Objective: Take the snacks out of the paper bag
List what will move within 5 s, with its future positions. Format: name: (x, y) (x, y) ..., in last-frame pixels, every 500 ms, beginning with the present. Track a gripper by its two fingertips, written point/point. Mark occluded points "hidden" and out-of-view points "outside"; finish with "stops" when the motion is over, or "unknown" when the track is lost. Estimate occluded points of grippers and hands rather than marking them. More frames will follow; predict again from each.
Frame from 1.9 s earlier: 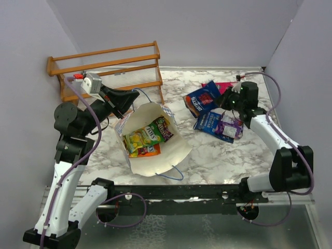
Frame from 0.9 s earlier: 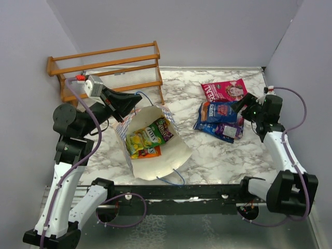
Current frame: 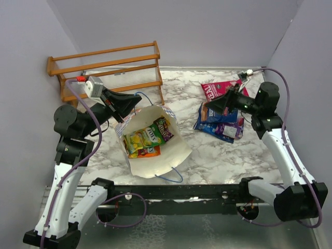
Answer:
checkered paper bag: (152, 141) (152, 143) (152, 143) (152, 143) (150, 141) (147, 138) (147, 138) (146, 134) (146, 137) stops
purple-brown M&M's packet: (163, 129) (164, 130) (164, 130) (164, 130) (163, 128) (160, 127) hidden hidden (150, 126) (155, 125) (167, 128)
robot's right gripper: (206, 104)/(212, 100) (183, 135)/(182, 121) (149, 147)/(154, 140) (153, 139)/(157, 136) (149, 130)/(156, 126) (151, 127)/(162, 122) (141, 125)/(152, 118) (143, 118)/(149, 115) (146, 116)/(147, 116) (150, 125)/(151, 125) (161, 124)/(162, 123)

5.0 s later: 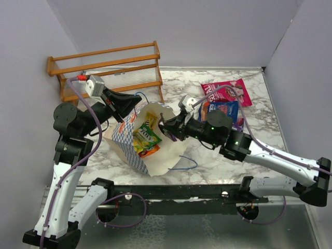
checkered paper bag: (147, 139) (147, 139) (147, 139) (149, 141) (149, 142) (148, 143) (146, 146) (146, 147) (146, 147) (144, 145) (145, 144)
purple-brown M&M's packet: (167, 128) (190, 104) (205, 119) (211, 149) stops
orange Fox's candy bag: (143, 148) (143, 148) (143, 148) (144, 149) (145, 150) (144, 152) (143, 154) (142, 155) (142, 155) (141, 153) (139, 152)
yellow M&M's packet: (149, 124) (149, 124) (149, 124) (150, 124) (151, 126) (152, 127) (153, 129) stops
robot's left gripper: (141, 96)/(141, 96) (140, 95)/(140, 95) (141, 96)/(141, 96) (147, 104)/(147, 104) (148, 110)/(148, 110) (147, 112)/(147, 112) (146, 114)/(146, 114) (146, 114)/(146, 114) (146, 114)/(146, 114) stops
robot's right gripper: (162, 124)/(162, 123) (186, 96)/(188, 95) (200, 111)/(202, 111) (206, 144)/(210, 144) (196, 133)/(206, 130) (180, 144)/(183, 130) (159, 162)/(157, 149) (151, 159)/(148, 146) (144, 155)/(143, 145) (141, 148)/(141, 144) (148, 142)/(148, 141)

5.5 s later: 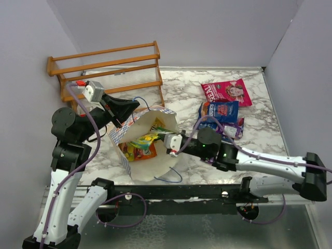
checkered paper bag: (146, 143) (146, 141) (146, 141) (147, 142) (149, 144) (151, 147) (151, 148) (149, 147) stops
green Fox's candy bag: (150, 139) (179, 107) (197, 114) hidden (205, 153) stops
robot's left gripper: (139, 101)/(139, 101) (137, 99)/(137, 99) (137, 99)/(137, 99) (137, 99)/(137, 99) (141, 109)/(141, 109) (144, 119)/(144, 119) stops
robot's right gripper: (157, 136)/(157, 135) (196, 105)/(196, 104) (207, 116)/(208, 115) (218, 140)/(219, 140) (200, 143)/(212, 141) (176, 158)/(177, 138) (161, 178)/(156, 162) (149, 168)/(146, 156) (145, 166)/(143, 154) (142, 158)/(141, 153) (143, 147)/(143, 146)

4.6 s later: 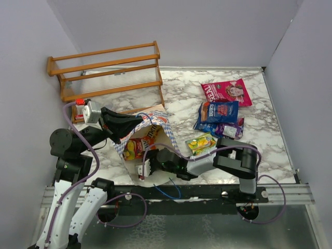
orange Fox's candy bag: (139, 147) (140, 148) (150, 149) (159, 142) (179, 122) (201, 105) (213, 114) (220, 134) (219, 144) (214, 146) (196, 153)
robot's left gripper: (143, 117)/(143, 117) (143, 117)/(143, 117) (143, 117)/(143, 117) (141, 114)/(141, 114) (137, 111)/(137, 111) (136, 110)/(136, 110) (136, 110)/(136, 110) (136, 110)/(136, 110) (136, 110)/(136, 110) (139, 113)/(139, 113) (144, 124)/(144, 124)
robot's right gripper: (142, 155)/(141, 152) (143, 145)/(143, 144) (152, 145)/(152, 144) (162, 138)/(162, 137) (199, 121)/(200, 120) (206, 106)/(207, 106) (219, 115)/(220, 115) (225, 132)/(226, 132) (228, 135)/(229, 135) (209, 144)/(213, 143) (186, 146)/(191, 133)

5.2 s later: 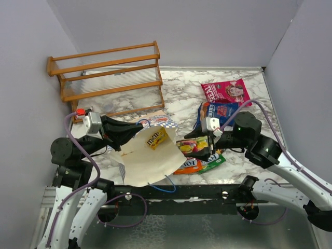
checkered paper bag: (147, 149) (146, 156) (145, 162) (142, 159) (139, 155) (135, 153) (133, 150) (132, 149) (131, 150) (130, 148) (128, 145)
yellow M&M's packet: (157, 138) (157, 142) (157, 144) (155, 141) (152, 140) hidden (144, 139) hidden hidden hidden hidden
robot's left gripper: (143, 125)/(143, 125) (142, 126)/(142, 126) (141, 128)/(141, 128) (143, 129)/(143, 129) (143, 128)/(143, 128) (143, 127)/(143, 127) (143, 126)/(143, 126) (141, 126)/(141, 126) (144, 123)/(144, 123) (143, 119)/(143, 119) (144, 118)/(144, 118)
robot's right gripper: (184, 154)/(184, 138) (157, 172)/(154, 163) (153, 162)/(150, 153) (153, 157)/(150, 145) (146, 155)/(143, 142) (137, 148)/(136, 140) (137, 141)/(137, 140) (148, 141)/(148, 140) (147, 154)/(148, 143) (141, 153)/(147, 148) (124, 149)/(133, 148)

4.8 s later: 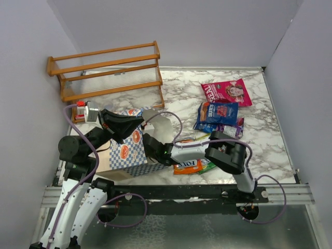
checkered paper bag: (129, 145) (126, 144) (124, 144) (126, 144) (126, 143) (129, 140) (140, 131) (149, 123) (148, 122) stops
yellow M&M's packet: hidden hidden hidden hidden (150, 125) (177, 106) (207, 88) (200, 104) (198, 131) stops
robot's left gripper: (144, 117)/(144, 117) (144, 120)/(144, 120) (144, 121)/(144, 121) (142, 120)/(142, 120) (138, 115)/(138, 115) (136, 106)/(136, 106) (136, 77)/(136, 77) (126, 107)/(126, 107) (113, 107)/(113, 107) (104, 109)/(107, 109) (71, 91)/(96, 89)
robot's right gripper: (129, 151)/(137, 149) (118, 146)/(127, 144) (118, 143)/(120, 143) (130, 143)/(131, 143) (146, 137)/(147, 137) (174, 117)/(175, 117) (207, 95)/(208, 94) (200, 113)/(201, 113) (199, 134)/(200, 134) (197, 137)/(204, 135) (201, 105)/(222, 100)

